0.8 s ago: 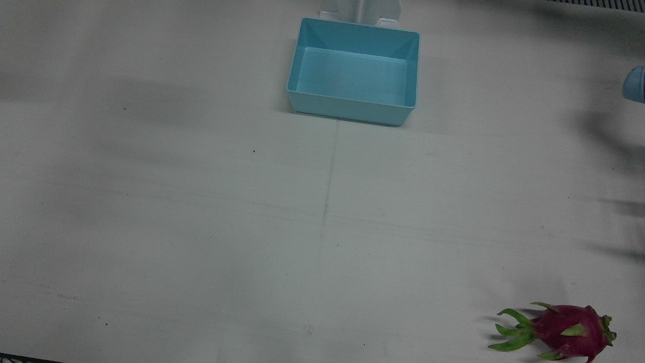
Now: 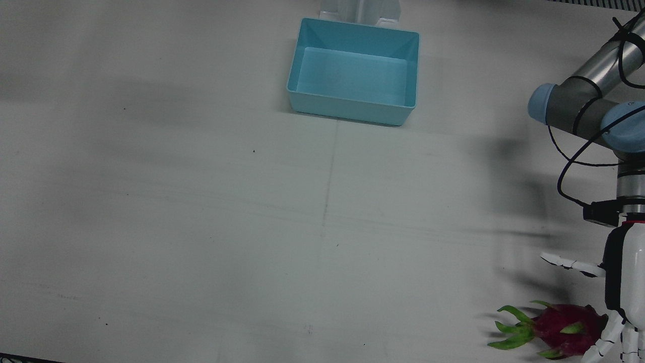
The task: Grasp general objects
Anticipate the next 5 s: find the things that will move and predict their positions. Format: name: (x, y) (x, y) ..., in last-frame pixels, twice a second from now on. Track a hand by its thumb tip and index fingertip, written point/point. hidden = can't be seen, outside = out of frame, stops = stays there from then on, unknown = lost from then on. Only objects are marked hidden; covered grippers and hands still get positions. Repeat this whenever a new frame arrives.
pink dragon fruit: (559, 331) (554, 328) (549, 326) (542, 326) (540, 326) (540, 326) (538, 323) (536, 319) (534, 314) (528, 296) (521, 278)
five-fingered robot hand: (542, 255)/(582, 362) (524, 256)/(564, 357) (506, 258)/(546, 351) (512, 267)/(553, 356) (513, 275)/(550, 357) (511, 282)/(543, 355) (507, 282)/(538, 352) (507, 284)/(533, 345) (513, 287)/(531, 334) (513, 291)/(530, 324) (512, 294)/(529, 314)

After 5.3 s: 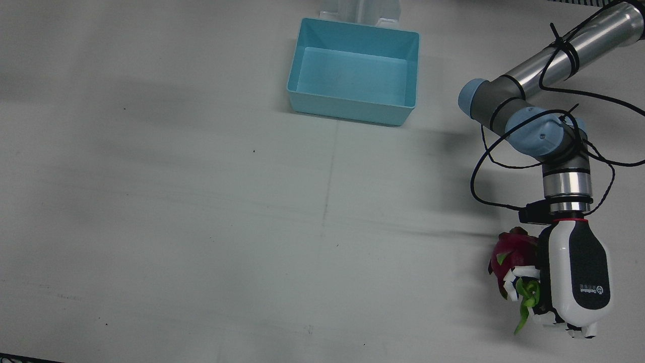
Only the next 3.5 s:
pink dragon fruit: (517, 267) (509, 255) (494, 239) (451, 205) (408, 170) (379, 121) (363, 87) (347, 53)
five-fingered robot hand: (512, 296)/(528, 308) (500, 286)/(520, 301) (481, 269)/(504, 287) (434, 230)/(451, 245) (388, 191)/(399, 203) (355, 136)/(361, 148) (339, 94)/(337, 110) (323, 52)/(314, 73)

